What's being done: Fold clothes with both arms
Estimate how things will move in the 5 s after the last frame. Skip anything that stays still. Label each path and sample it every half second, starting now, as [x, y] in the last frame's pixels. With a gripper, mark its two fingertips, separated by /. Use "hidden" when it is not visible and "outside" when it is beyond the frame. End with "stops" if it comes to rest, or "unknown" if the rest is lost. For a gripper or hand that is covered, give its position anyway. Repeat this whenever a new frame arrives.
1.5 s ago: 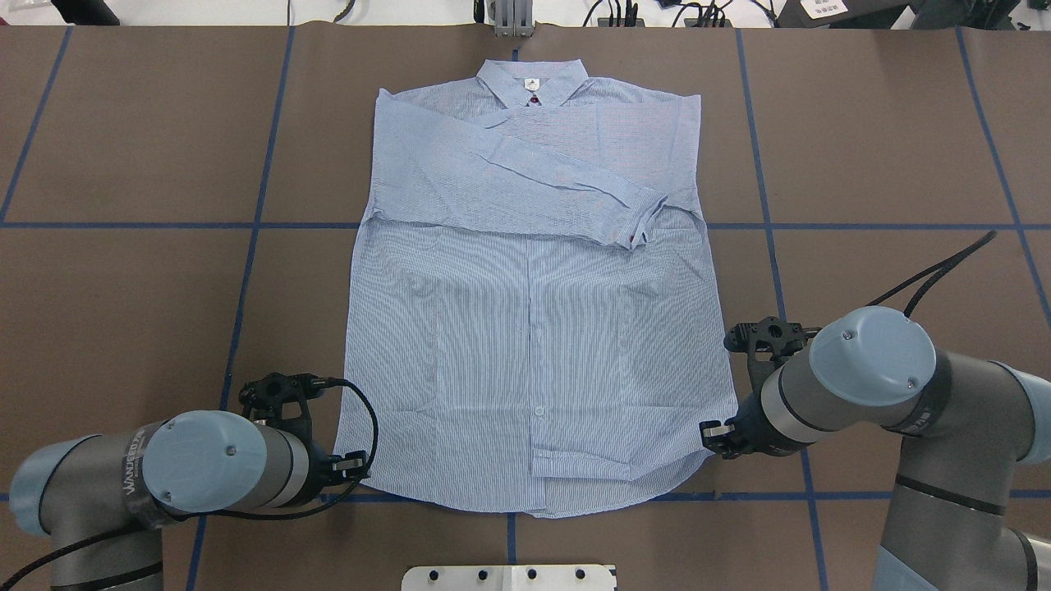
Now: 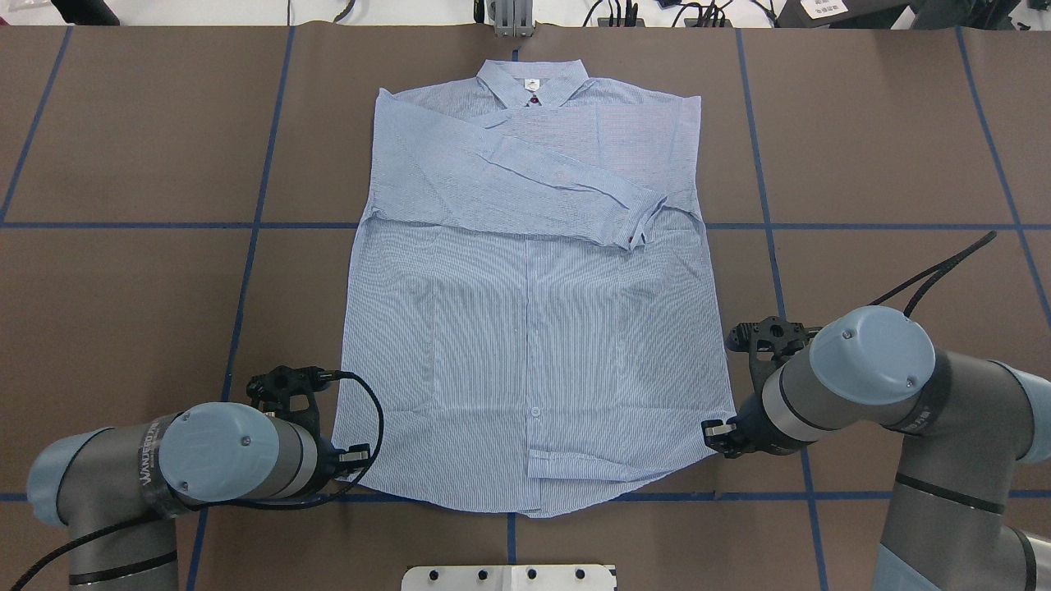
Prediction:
light blue striped shirt: [534, 295] [533, 295] [532, 295] [532, 297] [531, 322] [528, 359] [525, 340] [525, 305] [522, 272] [520, 246] [517, 232]
robot's left gripper: [335, 469]/[348, 467] [338, 464]/[342, 463] [340, 457]/[342, 456] [344, 455]/[345, 455] [344, 489]/[346, 488] [331, 557]/[333, 557] [340, 485]/[342, 485] [362, 360]/[364, 360] [334, 294]/[336, 294] [331, 195]/[333, 195] [333, 154]/[335, 154]
robot's right gripper: [728, 450]/[729, 450] [728, 449]/[729, 449] [727, 449]/[728, 449] [726, 449]/[727, 449] [733, 484]/[734, 484] [749, 524]/[750, 524] [719, 455]/[721, 455] [689, 348]/[690, 348] [688, 286]/[689, 286] [681, 182]/[682, 183] [682, 136]/[683, 136]

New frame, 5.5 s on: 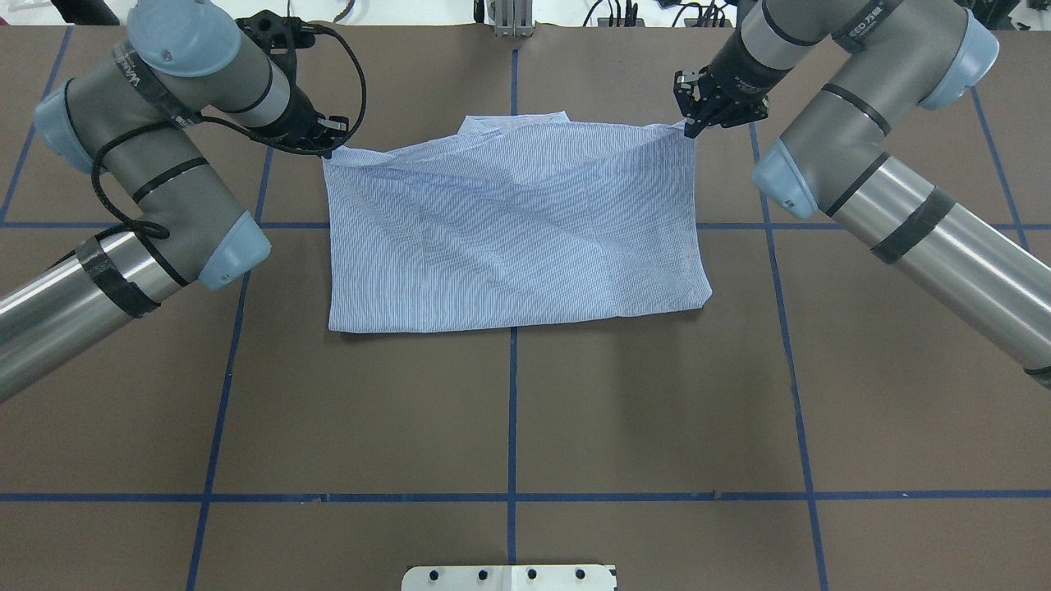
robot's left gripper: [328, 153]/[330, 153] [335, 151]/[337, 151] [337, 150]/[339, 150] [322, 146]/[357, 146] [309, 143]/[365, 143] stops
robot's right gripper: [688, 133]/[689, 133] [688, 130]/[690, 131] [686, 127]/[687, 128] [674, 128]/[706, 136] [658, 141]/[712, 154] [662, 209]/[716, 219] [664, 257]/[718, 265] [672, 270]/[719, 277] [675, 278]/[714, 282] [677, 286]/[709, 290] [682, 292]/[708, 295]

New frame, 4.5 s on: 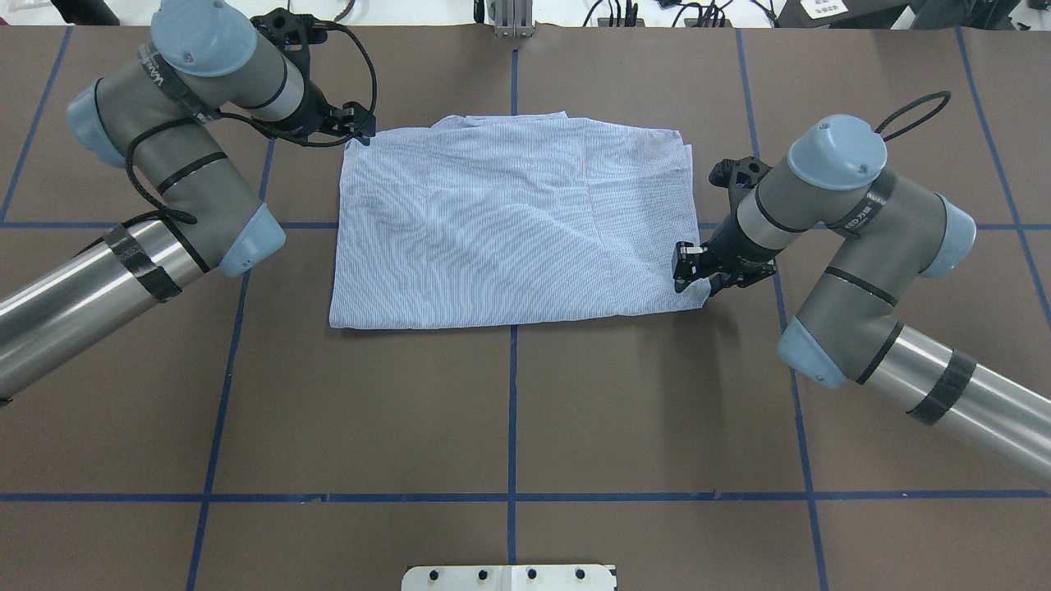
light blue striped shirt: [517, 222] [517, 222] [517, 222] [517, 222] [517, 222] [548, 246] [583, 274] [614, 310] [640, 362] [665, 413] [681, 447]
robot's left gripper: [311, 141]/[367, 141] [311, 141]/[367, 141] [313, 139]/[370, 139] [315, 138]/[371, 137] [314, 139]/[370, 138] [313, 139]/[369, 138] [315, 138]/[372, 136] [316, 138]/[373, 134] [319, 138]/[376, 134] [319, 139]/[376, 135] [337, 168]/[394, 166]
robot's right gripper: [677, 287]/[709, 290] [682, 292]/[708, 295] [684, 294]/[710, 297] [688, 289]/[713, 292] [695, 286]/[705, 287] [709, 290]/[709, 290] [766, 344]/[766, 344] [800, 439]/[800, 439] [829, 589]/[829, 589] outside [765, 562]/[816, 569]

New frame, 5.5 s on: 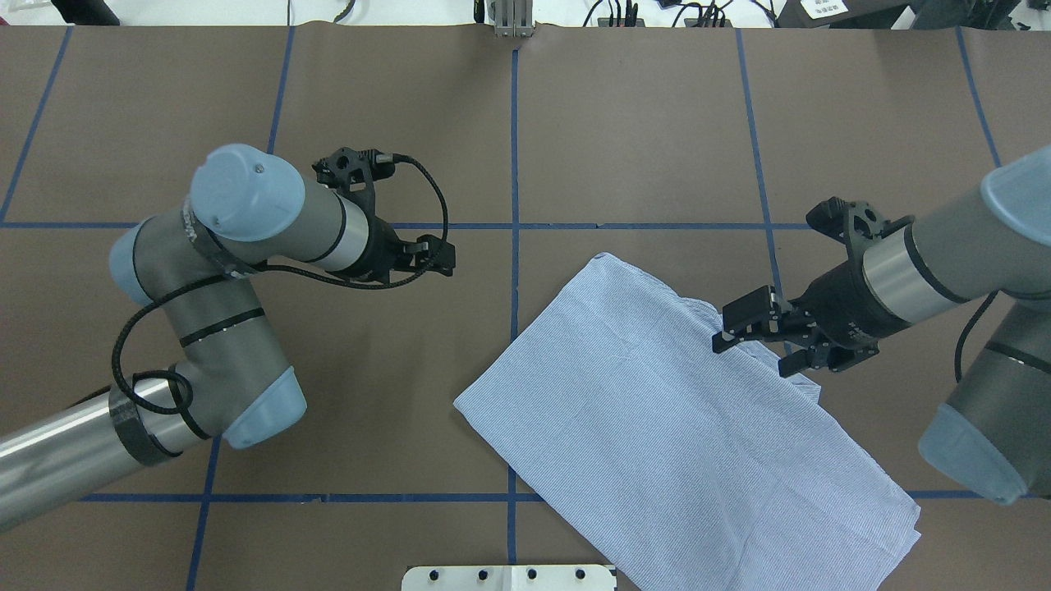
light blue striped shirt: [681, 447] [681, 447] [681, 447] [681, 447] [681, 447] [681, 444] [639, 410] [606, 379] [590, 348] [573, 313] [563, 297]
robot's left gripper: [393, 278]/[450, 271] [443, 388]/[502, 375] [454, 421]/[506, 410] [456, 419]/[502, 410] [458, 414]/[497, 406] [476, 396]/[477, 395] [447, 321]/[447, 320] [437, 244]/[438, 244] [466, 177]/[467, 177] [478, 135]/[479, 134] [473, 116]/[475, 115]
robot's right gripper: [715, 345]/[776, 367] [711, 275]/[771, 300] [706, 269]/[765, 294] [707, 268]/[766, 293] [707, 268]/[766, 293] [708, 267]/[767, 292] [710, 265]/[769, 291] [711, 261]/[770, 286] [711, 257]/[769, 283] [710, 253]/[769, 278] [706, 248]/[765, 272]

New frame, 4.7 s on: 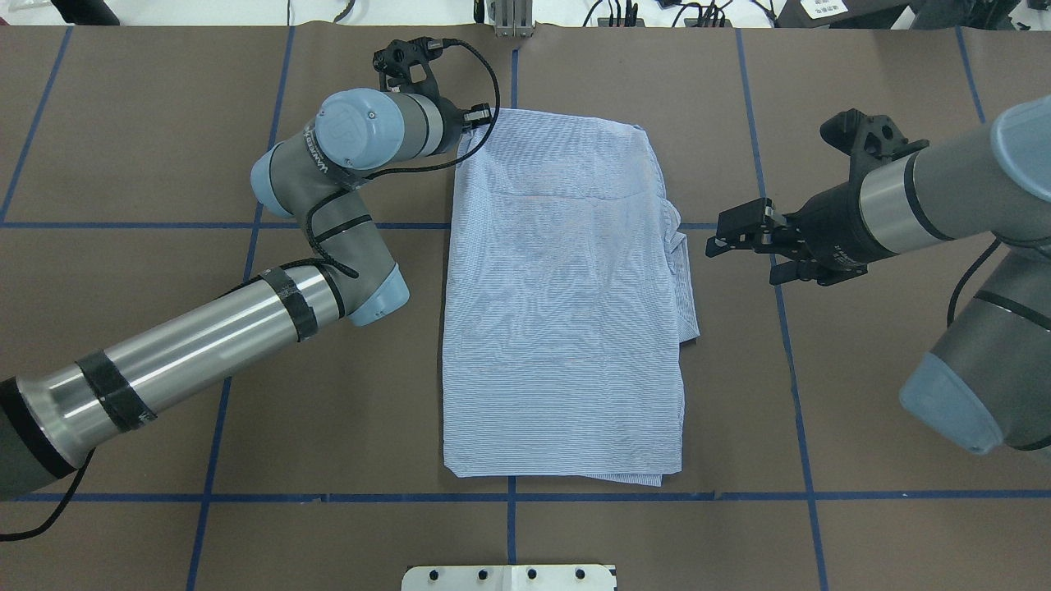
robot's left gripper: [473, 124]/[474, 123] [472, 115]/[481, 113] [448, 108]/[498, 94] [434, 118]/[486, 104] [422, 135]/[473, 121] [422, 136]/[474, 123] [422, 137]/[473, 124] [422, 140]/[473, 127] [405, 205]/[455, 186] [414, 329]/[462, 301] [443, 428]/[493, 397]
robot's right gripper: [709, 250]/[768, 275] [700, 248]/[759, 270] [650, 234]/[708, 245] [633, 246]/[690, 251] [622, 289]/[678, 291] [642, 297]/[698, 299] [670, 288]/[728, 289] [675, 287]/[736, 285] [657, 302]/[721, 300] [654, 333]/[720, 335] [653, 346]/[720, 348]

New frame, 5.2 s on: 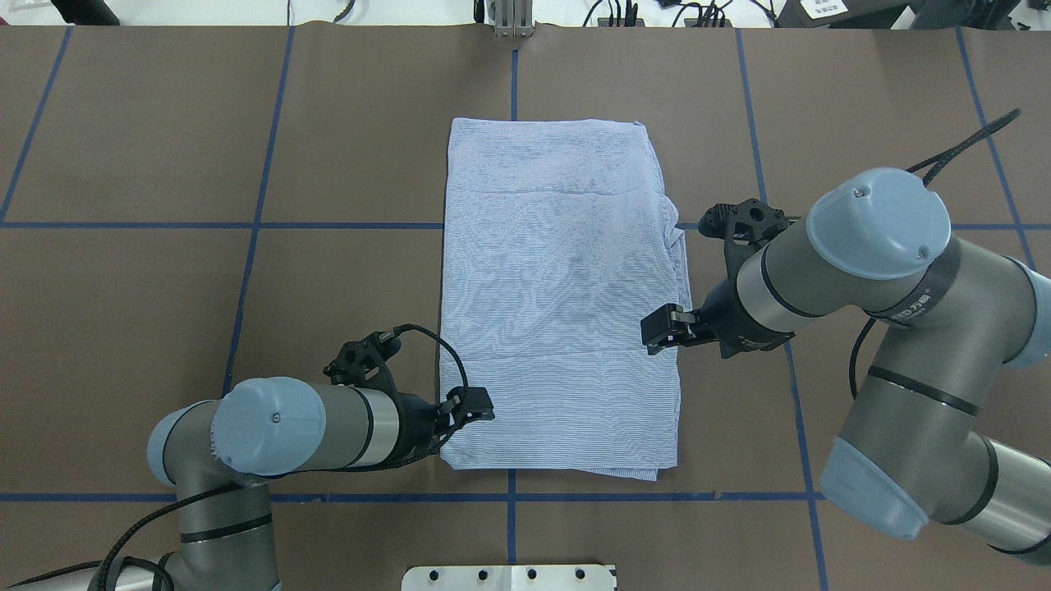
robot's left gripper: [440, 442]/[490, 412] [439, 451]/[486, 424] [442, 451]/[482, 428] [448, 449]/[478, 432] [457, 449]/[471, 441] [468, 451]/[469, 450] stops
robot's right gripper: [652, 348]/[719, 350] [651, 350]/[718, 352] [651, 349]/[718, 351] [651, 349]/[718, 351] [651, 349]/[718, 351] [640, 363]/[707, 369] [605, 405]/[671, 421] [590, 408]/[650, 437] [609, 413]/[667, 445] [621, 435]/[680, 467] [620, 444]/[679, 476]

